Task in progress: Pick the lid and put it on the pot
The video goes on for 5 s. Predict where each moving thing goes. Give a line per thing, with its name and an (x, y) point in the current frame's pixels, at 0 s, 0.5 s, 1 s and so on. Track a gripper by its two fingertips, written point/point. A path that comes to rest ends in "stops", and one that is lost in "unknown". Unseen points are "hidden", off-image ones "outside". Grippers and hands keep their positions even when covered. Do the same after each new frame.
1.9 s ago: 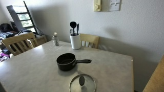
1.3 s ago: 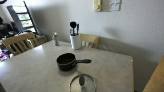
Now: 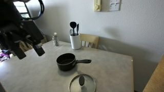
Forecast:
gripper: (42, 54)/(24, 57) (47, 56)/(28, 60) (59, 64)/(40, 66) (72, 72)/(53, 72) (74, 73)/(56, 72) (80, 77)/(64, 78) (88, 79)/(73, 79) (88, 83)/(74, 83) (86, 84)/(74, 84) (83, 83)/(77, 83) (87, 84)/(81, 84)

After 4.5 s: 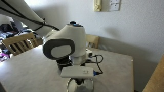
glass lid with black knob: (80, 86) (83, 86) (88, 78) (87, 68) (85, 66) (87, 66) (89, 68) (84, 62) (76, 53) (74, 52) (72, 52)
gripper: (83, 83)/(77, 83) (86, 84)/(80, 84) (90, 72)/(84, 73) (89, 62)/(83, 64) (86, 61)/(81, 62) (88, 62)/(83, 64) (91, 64)/(86, 65) (88, 60)/(83, 62) (78, 50)/(74, 52) (73, 48)/(69, 50) (72, 48)/(68, 50)

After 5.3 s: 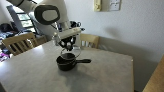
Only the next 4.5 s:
glass lid with black knob: (71, 52) (69, 54) (66, 57) (66, 57) (65, 56) (65, 57) stops
gripper: (72, 49)/(68, 51) (71, 51)/(66, 52) (67, 54)/(64, 56) (68, 53)/(64, 55) (66, 53)/(63, 55) (67, 53)/(63, 55) (68, 55)/(64, 57) (69, 54)/(61, 58) (69, 48)/(60, 52) unknown

